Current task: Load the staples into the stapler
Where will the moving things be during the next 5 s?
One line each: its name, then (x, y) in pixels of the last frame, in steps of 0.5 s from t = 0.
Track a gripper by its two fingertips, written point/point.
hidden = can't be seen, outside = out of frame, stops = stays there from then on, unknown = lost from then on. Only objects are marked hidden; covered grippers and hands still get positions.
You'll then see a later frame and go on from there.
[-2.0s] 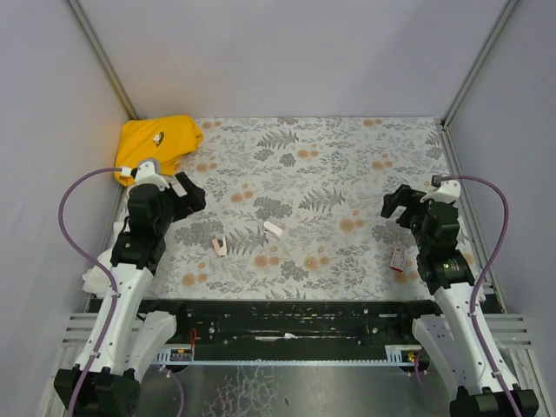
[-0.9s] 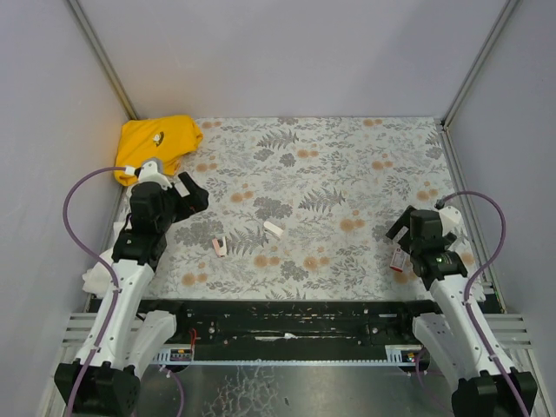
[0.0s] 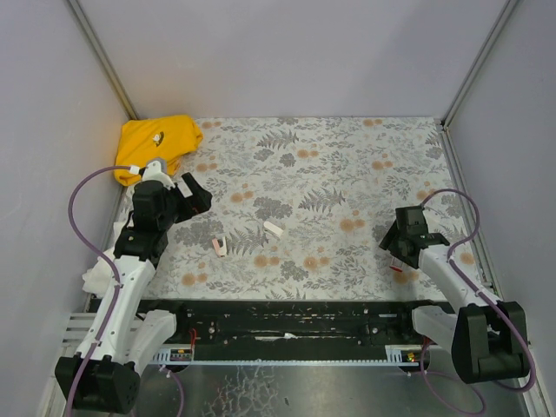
red and white staple box: (398, 259) (394, 257) (394, 257) (392, 257) (367, 252) (321, 243) (309, 249) (312, 250) (310, 253) (306, 263) (304, 267)
robot's left gripper: (184, 203)/(211, 193) (185, 204)/(211, 194) (185, 204)/(212, 195) (186, 205)/(213, 195) (187, 205)/(214, 195) (194, 205)/(220, 197) (251, 223)/(272, 222) (307, 226)/(321, 228) (317, 235)/(332, 237) (303, 254)/(318, 258) (294, 248)/(310, 255)
robot's right gripper: (387, 247)/(406, 259) (385, 248)/(401, 257) (383, 246)/(402, 258) (385, 252)/(401, 262) (376, 251)/(385, 254) (313, 246)/(325, 241) (318, 256)/(334, 253) (332, 258)/(349, 260) (336, 261)/(352, 264) (335, 262)/(352, 265) (325, 262)/(341, 264)

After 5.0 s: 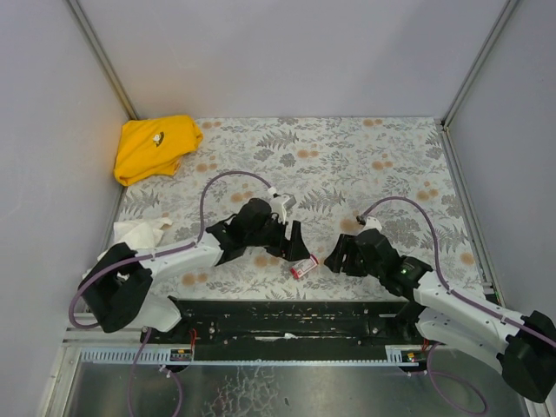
red and white staple box: (304, 267) (305, 267) (305, 267) (305, 267) (304, 267) (300, 260) (302, 248) (308, 243) (310, 244) (312, 244) (321, 242)
robot's left gripper: (294, 249)/(310, 255) (292, 253)/(308, 266) (293, 261)/(307, 277) (295, 264)/(305, 277) (296, 267)/(304, 275) (295, 267)/(303, 272) (298, 259)/(304, 259) (303, 252)/(306, 251) (305, 253)/(307, 251) (303, 254)/(308, 250) (265, 236)/(279, 232)
robot's right gripper: (325, 262)/(341, 264) (331, 261)/(344, 263) (335, 259)/(349, 261) (337, 259)/(351, 262) (335, 258)/(348, 261) (325, 255)/(337, 257) (310, 248)/(324, 251) (302, 241)/(310, 240) (302, 237)/(304, 234) (305, 236)/(307, 234) (315, 232)/(323, 230)

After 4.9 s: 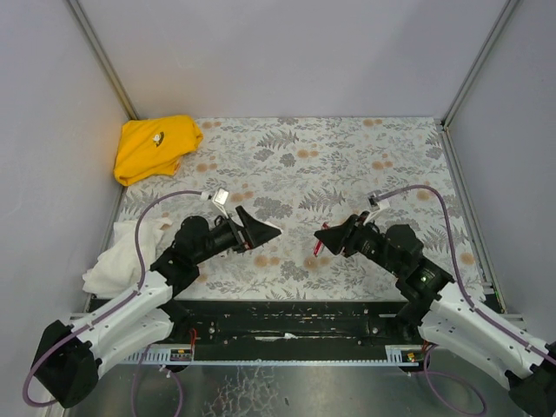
red and white staple box: (321, 240) (321, 254) (320, 261) (319, 262) (319, 262) (319, 262) (318, 263) (318, 267) (320, 272) hidden hidden
robot's left gripper: (268, 236)/(281, 232) (255, 241)/(273, 237) (250, 244)/(269, 241) (262, 241)/(282, 242) (321, 239)/(340, 248) (325, 249)/(343, 259) (313, 261)/(330, 272) (314, 266)/(328, 285) (311, 267)/(321, 282) stops
robot's right gripper: (315, 232)/(323, 230) (320, 251)/(329, 247) (308, 262)/(323, 252) (321, 251)/(342, 248) (337, 268)/(357, 271) (339, 266)/(359, 271) (334, 271)/(350, 275) (336, 266)/(344, 270) (332, 270)/(337, 273) (330, 272)/(334, 274) (330, 272)/(331, 273)

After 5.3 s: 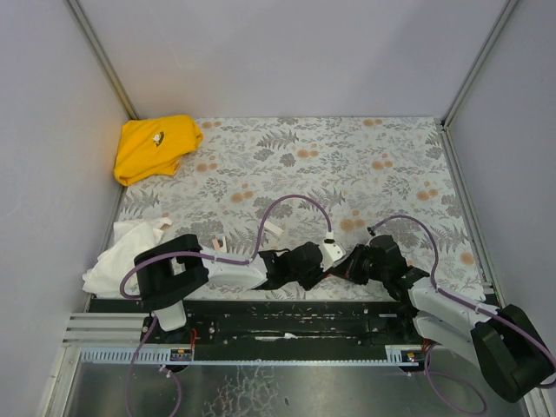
red and white staple box: (321, 273) (323, 273) (328, 265) (330, 259) stops
robot's left gripper: (315, 271)/(320, 279) (315, 270)/(319, 278) (317, 268)/(323, 277) (315, 259)/(325, 272) (281, 228)/(305, 240) (211, 236)/(230, 227) (209, 246)/(226, 237) (219, 246)/(225, 243) (270, 246)/(276, 249) (281, 261)/(285, 267) (271, 255)/(286, 271)
robot's right gripper: (332, 271)/(332, 271) (340, 270)/(340, 270) (348, 263)/(348, 263) (359, 255)/(359, 255) (357, 244)/(375, 255) (357, 225)/(380, 233) (349, 231)/(372, 238) (341, 231)/(362, 237) (333, 233)/(350, 237) (333, 245)/(350, 251) (331, 246)/(348, 251)

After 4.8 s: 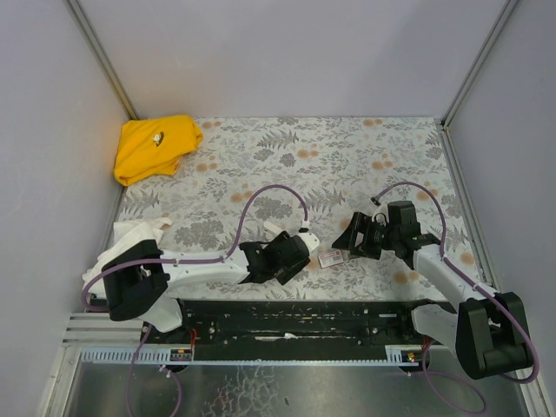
small pink stapler: hidden hidden (281, 265) (281, 265) (280, 266) (280, 267) (287, 264) (290, 256) (295, 244) (306, 235) (318, 225)
robot's left gripper: (276, 256)/(287, 270) (268, 253)/(284, 261) (278, 246)/(290, 247) (281, 252)/(288, 253) (280, 255)/(286, 256) (281, 256)/(285, 257) (293, 249)/(296, 250) (289, 244)/(292, 245) (275, 228)/(279, 228) (264, 229)/(280, 227) (245, 220)/(270, 216)
robot's right gripper: (333, 245)/(350, 251) (318, 256)/(332, 258) (317, 250)/(331, 253) (317, 251)/(332, 254) (317, 251)/(332, 254) (313, 253)/(328, 255) (292, 260)/(307, 259) (292, 257)/(297, 256) (305, 244)/(310, 241) (317, 244)/(322, 240) (324, 225)/(331, 222)

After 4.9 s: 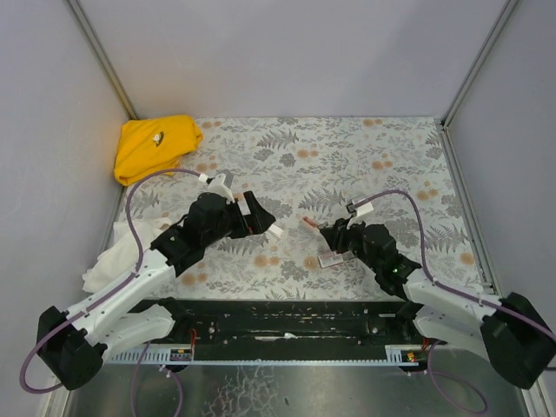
small pink stapler: (317, 228) (321, 212) (318, 215) (319, 217) (322, 220) hidden hidden (328, 225) hidden hidden hidden
small white stapler piece: (274, 229) (274, 229) (274, 229) (274, 229) (274, 229) (274, 229) (274, 229) hidden (280, 231) (283, 236) (281, 236)
robot's left gripper: (250, 222)/(275, 218) (226, 199)/(255, 199) (217, 204)/(247, 204) (214, 205)/(243, 205) (212, 204)/(242, 204) (215, 207)/(244, 206) (209, 205)/(239, 202) (207, 205)/(237, 201) (217, 217)/(243, 210) (255, 227)/(264, 220) (263, 232)/(270, 226)
robot's right gripper: (323, 229)/(329, 226) (322, 213)/(330, 211) (321, 218)/(328, 216) (322, 221)/(329, 220) (322, 225)/(341, 221) (306, 220)/(329, 212) (272, 224)/(287, 211) (266, 227)/(271, 221) (274, 228)/(278, 223) (282, 231)/(286, 226) (279, 231)/(282, 226)

